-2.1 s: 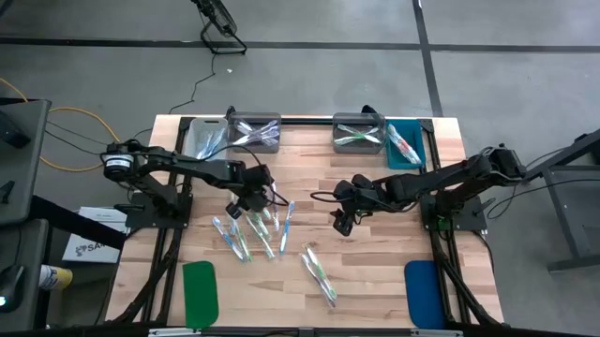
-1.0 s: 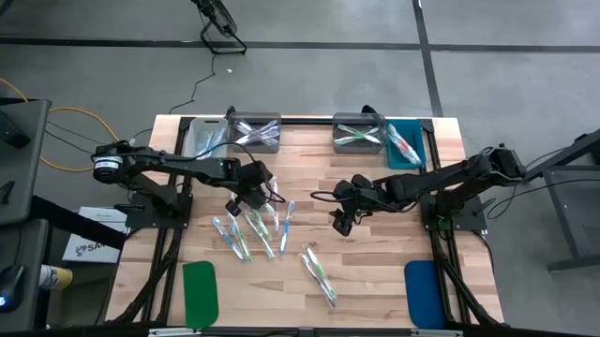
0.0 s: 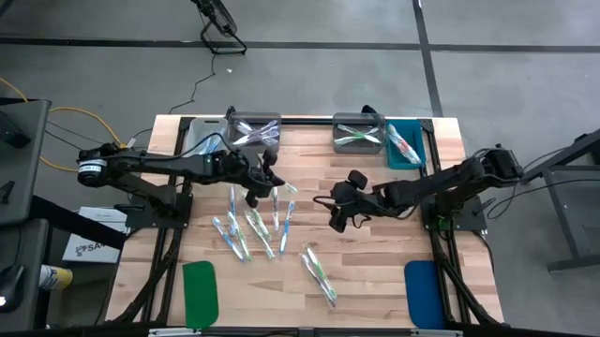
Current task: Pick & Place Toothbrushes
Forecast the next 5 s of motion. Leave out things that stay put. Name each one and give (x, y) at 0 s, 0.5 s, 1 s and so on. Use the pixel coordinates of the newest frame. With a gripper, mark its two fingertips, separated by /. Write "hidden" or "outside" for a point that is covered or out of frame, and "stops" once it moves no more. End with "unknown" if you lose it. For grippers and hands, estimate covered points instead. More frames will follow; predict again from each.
wrapped green toothbrush: (277, 180) (289, 174) (293, 172) (295, 171) (305, 165) (351, 139) (362, 128) stops
robot's left gripper: (285, 182)/(285, 182) (296, 176)/(296, 176) (299, 173)/(299, 173) (299, 173)/(299, 173) (297, 169)/(297, 171) (275, 154)/(275, 165) (270, 160)/(269, 169) (268, 163)/(267, 172) (266, 165)/(264, 174) stops
robot's right gripper: (324, 204)/(329, 192) (312, 191)/(318, 178) (297, 182)/(302, 169) (292, 175)/(295, 169) (296, 171)/(296, 170) (332, 152)/(332, 151) (358, 134)/(359, 133) (368, 129)/(368, 129) (372, 130)/(372, 130) (368, 130)/(369, 129) (369, 135)/(369, 134)

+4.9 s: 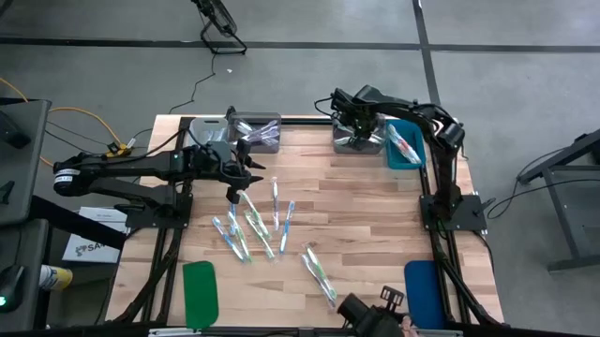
wrapped green toothbrush: (321, 271) (321, 271) (321, 271) (321, 271) (321, 271) (321, 271) (321, 271) (321, 271) (322, 271) (329, 266) (335, 261)
robot's left gripper: (265, 167)/(263, 176) (264, 168)/(262, 177) (263, 169)/(261, 177) (263, 169)/(261, 178) (260, 169)/(258, 177) (257, 176)/(254, 184) (257, 183)/(254, 191) stops
robot's right gripper: (369, 134)/(369, 133) (366, 136)/(368, 132) (366, 133)/(372, 123) (354, 134)/(360, 127) (348, 182)/(353, 175) (317, 233)/(323, 225) (316, 263)/(322, 254) (318, 262)/(325, 254) (318, 267)/(324, 259) (318, 268)/(323, 260) (331, 260)/(331, 259)

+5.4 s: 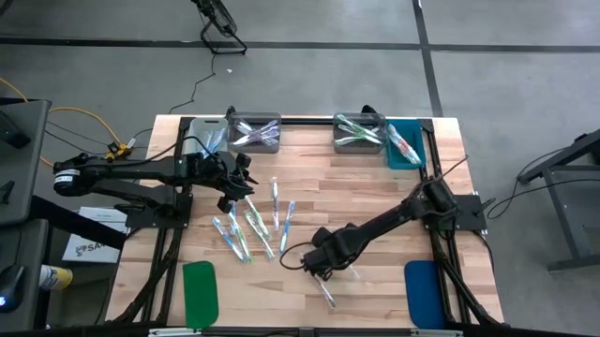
wrapped green toothbrush: (340, 257) (362, 198) (364, 129) (362, 130) (360, 131) stops
robot's right gripper: (337, 252)/(337, 252) (360, 193)/(360, 192) (361, 124)/(362, 124) (363, 121)/(364, 121) (355, 127)/(355, 127) (354, 129)/(356, 125) (353, 132)/(361, 120) (342, 178)/(351, 167) (323, 233)/(329, 220) (307, 275)/(312, 261) (306, 279)/(311, 264)

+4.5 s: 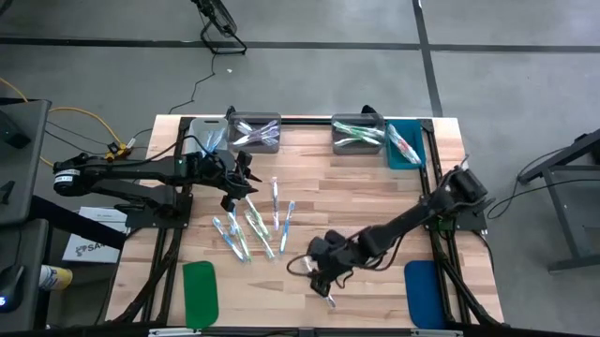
wrapped purple toothbrush: (318, 281) (318, 280) (318, 279) (319, 254) (313, 207) (304, 180) (296, 168) (288, 156) (283, 154) (280, 154) (276, 150)
robot's left gripper: (261, 180)/(258, 189) (261, 180)/(258, 189) (261, 180)/(258, 188) (263, 179)/(260, 187) (263, 171)/(261, 179) (266, 166)/(265, 175) (279, 159)/(279, 168) (288, 156)/(288, 166) (291, 154)/(291, 164) (292, 154)/(292, 163) (292, 156)/(292, 157)
robot's right gripper: (307, 275)/(312, 261) (306, 279)/(311, 264) (311, 273)/(315, 261) (320, 253)/(320, 253) (315, 192)/(315, 191) (309, 166)/(310, 165) (294, 157)/(294, 156) (285, 153)/(285, 152) (283, 154)/(283, 153) (279, 151)/(279, 150) (279, 152)/(279, 148)

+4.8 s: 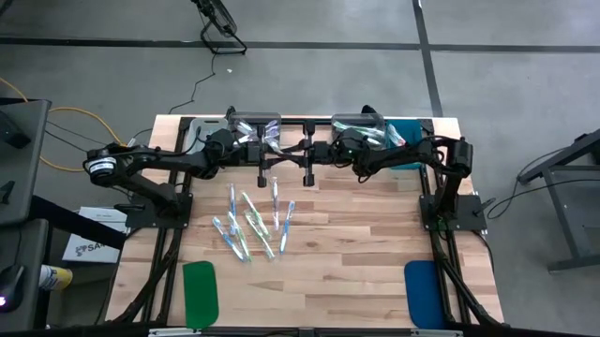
wrapped purple toothbrush: (279, 154) (272, 146) (264, 137) (258, 131) (257, 130) (256, 132) stops
robot's left gripper: (292, 157)/(292, 158) (285, 143)/(285, 144) (262, 122)/(262, 122) (250, 127)/(250, 128) (247, 130)/(248, 131) (244, 125)/(246, 135) (268, 119)/(269, 123) (272, 121)/(272, 122) (274, 128)/(274, 128) (268, 116)/(268, 116) (262, 124)/(262, 124)
robot's right gripper: (279, 151)/(279, 150) (289, 149)/(290, 138) (320, 134)/(327, 123) (331, 143)/(338, 134) (333, 141)/(341, 132) (333, 141)/(340, 133) (333, 141)/(341, 133) (334, 141)/(341, 133) (334, 141)/(341, 133) (334, 142)/(341, 133) (327, 163)/(330, 153)

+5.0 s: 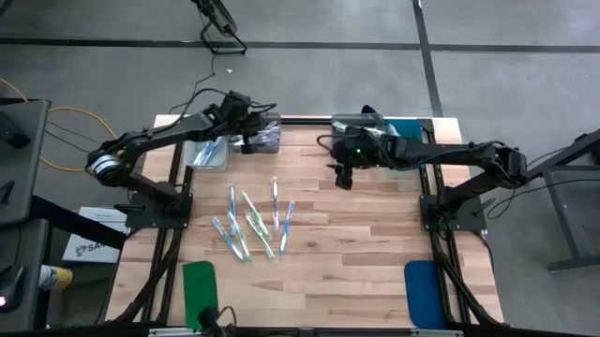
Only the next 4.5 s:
robot's left gripper: (262, 124)/(262, 124) (266, 149)/(266, 149) (271, 160)/(271, 160) (274, 164)/(274, 164) (275, 164)/(275, 164) (275, 164)/(275, 164) (278, 171)/(278, 171) (272, 179)/(271, 180) (279, 183)/(272, 189) (279, 190)/(272, 195)
robot's right gripper: (327, 163)/(330, 153) (332, 179)/(334, 169) (346, 185)/(347, 175) (360, 199)/(359, 189) (370, 201)/(369, 191) (374, 197)/(374, 187) stops

